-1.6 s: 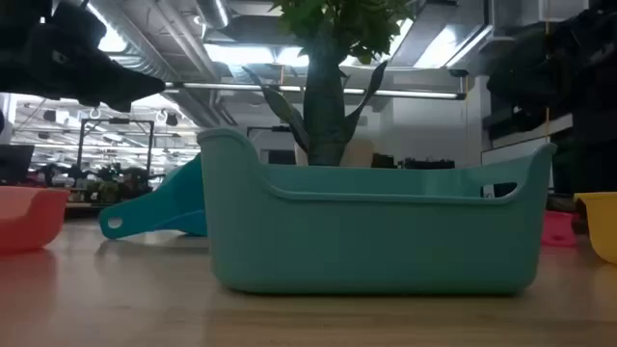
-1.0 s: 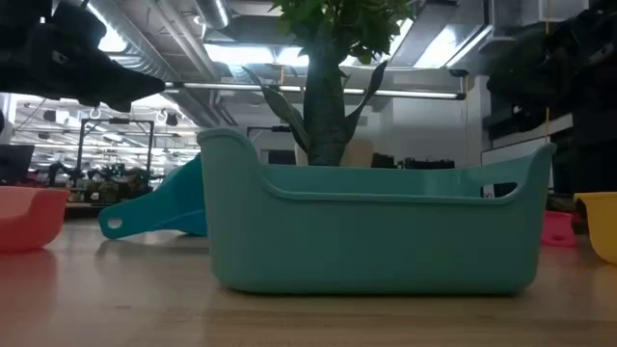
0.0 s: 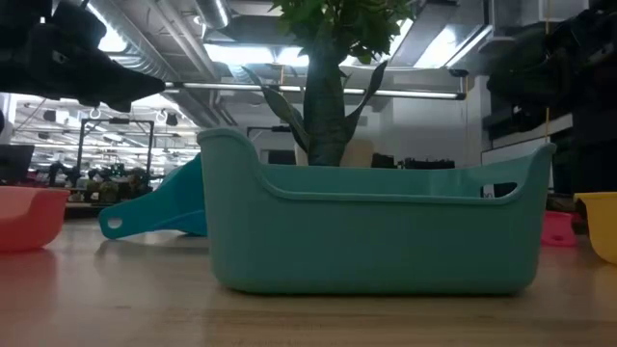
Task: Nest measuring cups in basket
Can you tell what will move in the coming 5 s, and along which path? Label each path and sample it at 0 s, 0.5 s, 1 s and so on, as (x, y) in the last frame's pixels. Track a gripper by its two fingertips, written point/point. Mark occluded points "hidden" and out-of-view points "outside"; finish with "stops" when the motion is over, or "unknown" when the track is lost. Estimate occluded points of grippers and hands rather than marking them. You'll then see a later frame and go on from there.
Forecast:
robot's left gripper: (164, 85)/(163, 84) (166, 82)/(165, 81) (171, 70)/(169, 61) (172, 67)/(168, 52) (177, 48)/(171, 31) (201, 51)/(196, 32) (171, 82)/(168, 63) (145, 150)/(142, 140) (134, 195)/(131, 193) (125, 230)/(121, 234) (122, 231)/(120, 233)

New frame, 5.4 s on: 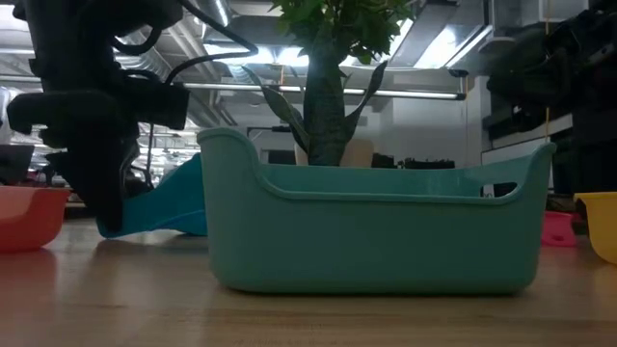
teal measuring cup: (179, 198) (191, 106) (207, 67) (201, 117) (206, 144) (196, 194) (189, 199) (184, 206) (180, 207) stops
robot's left gripper: (114, 231)/(114, 231) (109, 112)/(109, 112) (129, 58)/(128, 58) (150, 105)/(150, 105) (154, 132)/(154, 132) (148, 187)/(148, 187) (146, 193)/(147, 187) (145, 203)/(149, 177) (125, 204)/(132, 173) (125, 206)/(138, 176) (106, 208)/(122, 179)

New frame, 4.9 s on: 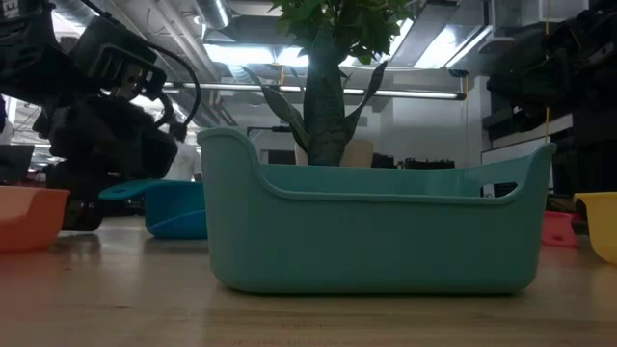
yellow measuring cup: (605, 226) (605, 226) (605, 226) (605, 226) (605, 226) (605, 226) (605, 226) (605, 226) (605, 226) (605, 224) (601, 202)
robot's left gripper: (116, 207)/(130, 177) (101, 207)/(116, 178) (117, 129)/(130, 98) (171, 96)/(173, 66) (188, 101)/(189, 74) stops
robot's right gripper: (493, 94)/(492, 95) (493, 94)/(492, 95) (493, 94)/(492, 95) (497, 64)/(491, 71) outside/(504, 19) (544, 6)/(518, 39) (575, 70)/(543, 99) (611, 155)/(574, 176) (610, 202)/(573, 215) outside/(589, 245) (608, 246)/(606, 246)

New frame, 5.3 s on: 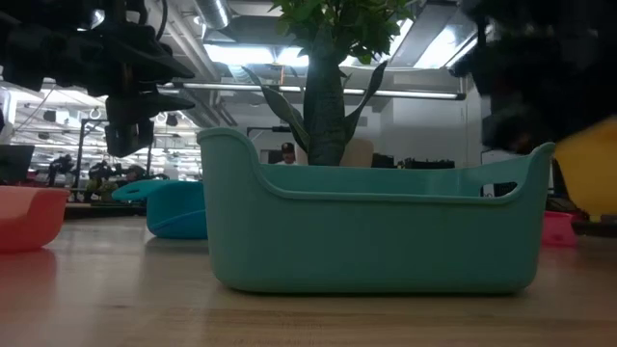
yellow measuring cup: (595, 171) (491, 51) (430, 56) (421, 44) (401, 27) (389, 16) (391, 15) (396, 13) (394, 13) (390, 13) hidden
robot's left gripper: (193, 104)/(193, 78) (221, 64)/(219, 39) (298, 13)/outside outside outside outside outside outside outside outside outside
robot's right gripper: (581, 198)/(579, 199) (451, 79)/(451, 79) (426, 81)/(426, 82) (415, 66)/(415, 66) (391, 36)/(390, 36) (383, 29)/(383, 29) (383, 29)/(383, 29) (385, 24)/(380, 28) outside/(392, 4) outside (462, 15)/(449, 27)

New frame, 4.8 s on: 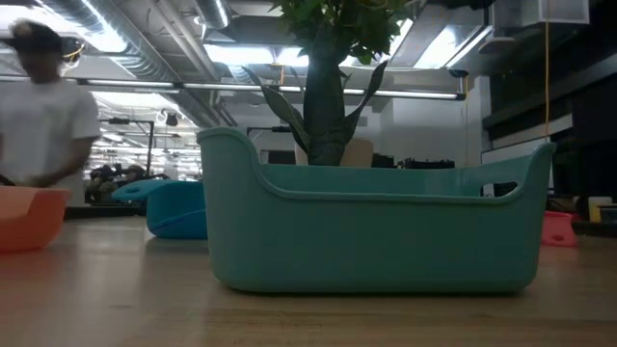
yellow measuring cup: hidden (201, 29) (172, 128) (175, 140) (179, 152) (181, 162) (180, 175) (175, 196) stops
robot's left gripper: outside outside (141, 86)/(141, 85) (154, 111)/(155, 110) (157, 120)/(160, 114) (148, 130)/(157, 108) (107, 134)/(118, 109) (120, 136)/(130, 112) (130, 172)/(141, 153) (153, 142)/(162, 121) (215, 89)/(219, 70)
robot's right gripper: (465, 2)/(452, 14) (462, 23)/(449, 34) stops

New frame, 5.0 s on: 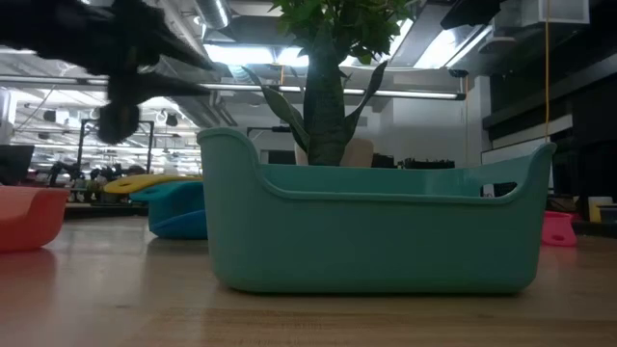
purple measuring cup: hidden hidden hidden hidden hidden hidden hidden hidden hidden (189, 129) (169, 88)
snake plant with long pointed leaves: (323, 130) (323, 130) (307, 131) stops
robot's left gripper: (215, 89)/(219, 70) (274, 63)/(279, 52) (241, 114)/(247, 112) (237, 122)/(242, 120) (220, 146)/(226, 146) (219, 167)/(224, 166) (219, 190)/(224, 190) (217, 205)/(220, 205) (217, 202)/(218, 201) (190, 156)/(190, 155) (171, 119)/(171, 118)

